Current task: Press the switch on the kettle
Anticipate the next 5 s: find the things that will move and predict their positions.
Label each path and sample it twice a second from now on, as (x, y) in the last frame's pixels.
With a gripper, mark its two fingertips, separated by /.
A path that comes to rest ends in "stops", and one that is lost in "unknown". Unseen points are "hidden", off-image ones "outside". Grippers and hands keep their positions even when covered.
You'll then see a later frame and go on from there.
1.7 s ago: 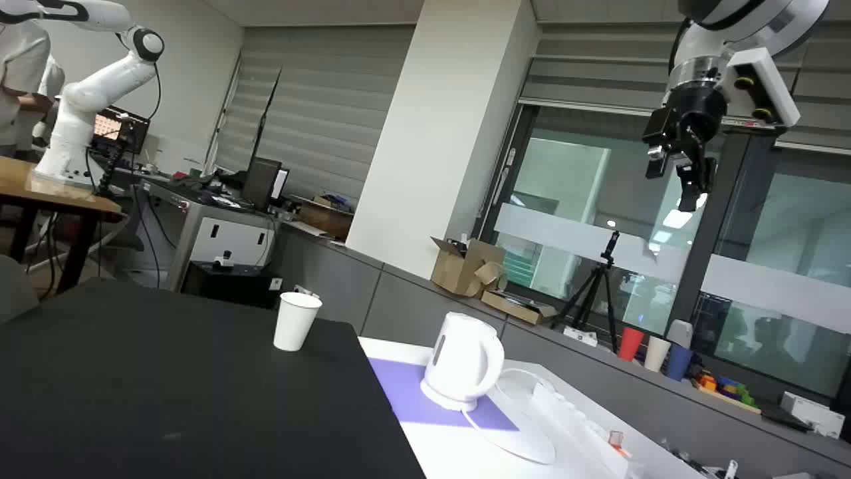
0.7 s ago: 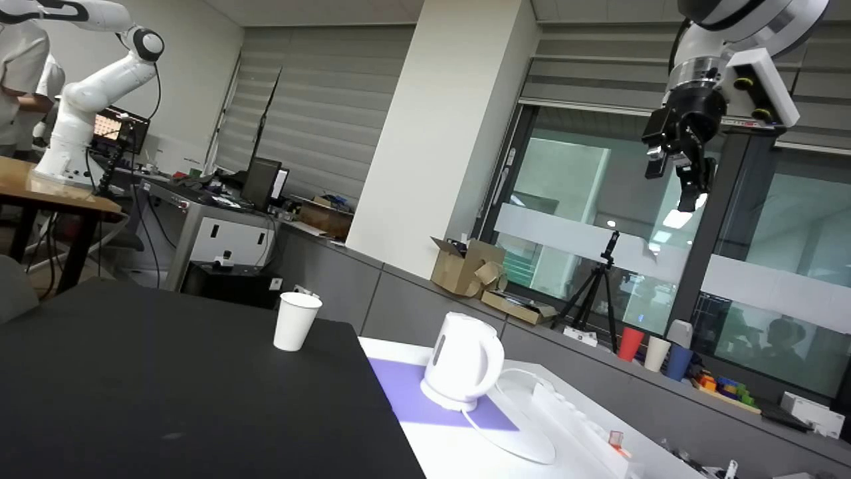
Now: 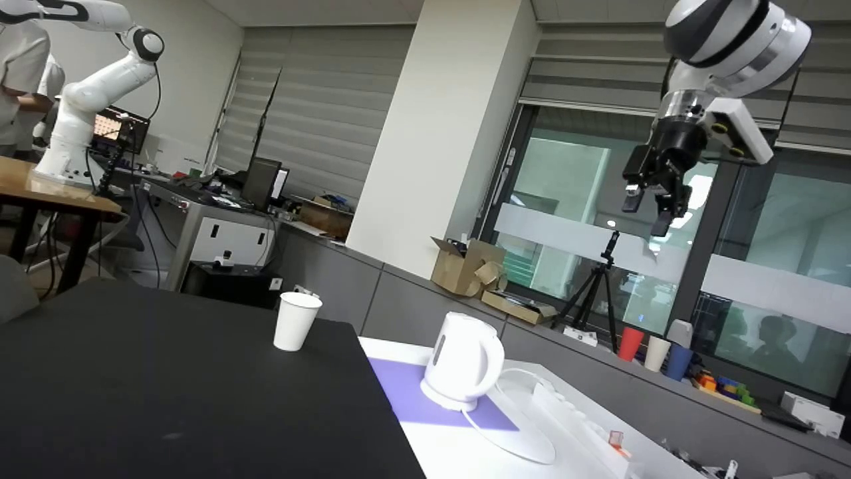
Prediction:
gripper: (656, 235)/(630, 213) (608, 286)/(596, 280) (568, 317)/(568, 317) (549, 322)/(549, 322) (549, 322)/(549, 322) (529, 332)/(529, 332) (515, 351)/(515, 351) (509, 354)/(509, 354) (510, 351)/(510, 351) (504, 347)/(504, 347) (504, 347)/(504, 347)

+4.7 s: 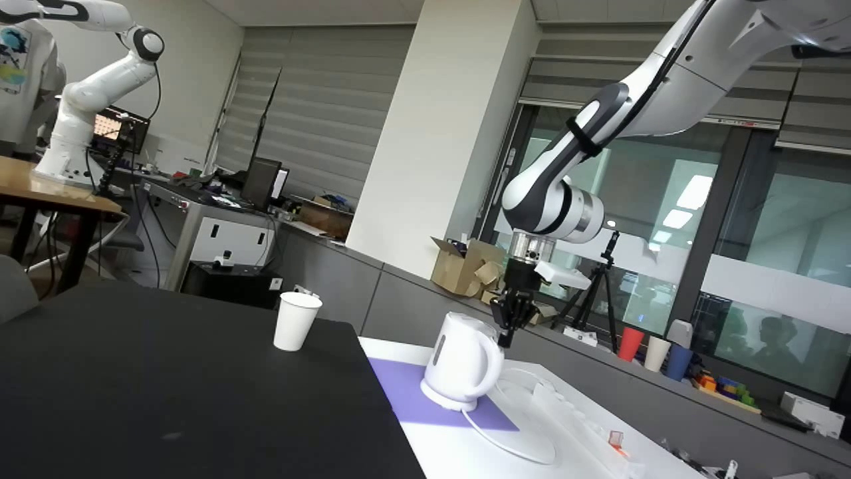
gripper: (503, 346)/(503, 346) (505, 352)/(505, 352) (502, 370)/(502, 370) (499, 358)/(498, 358) (497, 346)/(496, 346) (498, 347)/(497, 347) (499, 344)/(498, 344) (498, 342)/(497, 342) (501, 345)/(501, 345) stops

